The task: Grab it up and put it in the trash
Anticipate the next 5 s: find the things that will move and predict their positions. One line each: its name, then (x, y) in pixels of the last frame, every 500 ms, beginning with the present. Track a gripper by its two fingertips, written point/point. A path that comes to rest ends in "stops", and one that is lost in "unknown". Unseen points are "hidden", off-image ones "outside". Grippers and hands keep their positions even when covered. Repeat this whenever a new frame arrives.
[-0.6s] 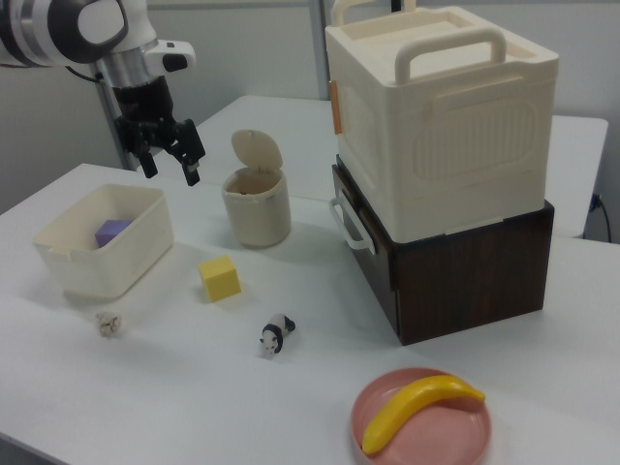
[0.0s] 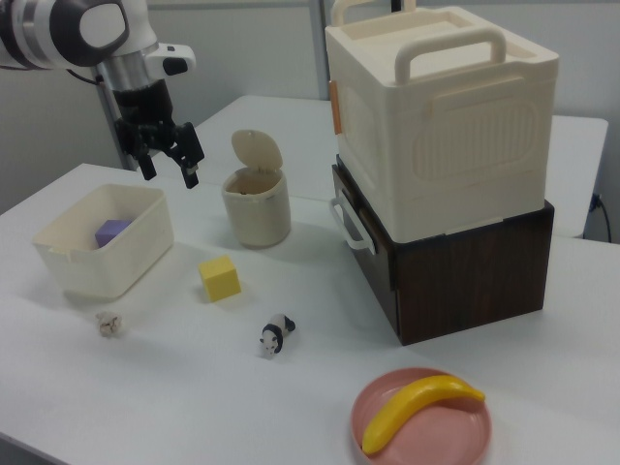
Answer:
crumpled paper ball: (108, 324) (108, 324) (108, 324) (108, 324) (108, 324) (108, 323) (107, 322) (110, 316) (137, 268) (165, 220) (192, 192)
gripper: (193, 186)/(154, 179) (175, 214)/(136, 208) (152, 274)/(111, 272) (136, 302)/(90, 310) (131, 323)/(86, 333) (137, 317)/(93, 327) (138, 310)/(95, 320) (131, 318)/(92, 327) (119, 323)/(108, 326) (155, 252)/(150, 253) (179, 191)/(173, 192)

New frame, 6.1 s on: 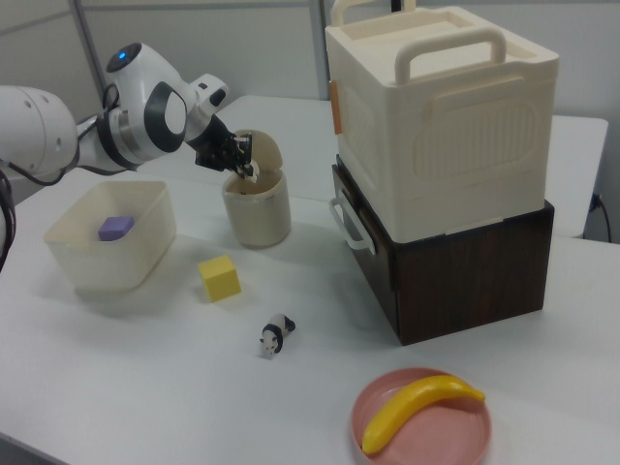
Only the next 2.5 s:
gripper: (251, 173)/(246, 175) (249, 180)/(241, 183) (260, 166)/(227, 177) (254, 161)/(217, 171) (205, 184)/(167, 187) (187, 181)/(149, 172)

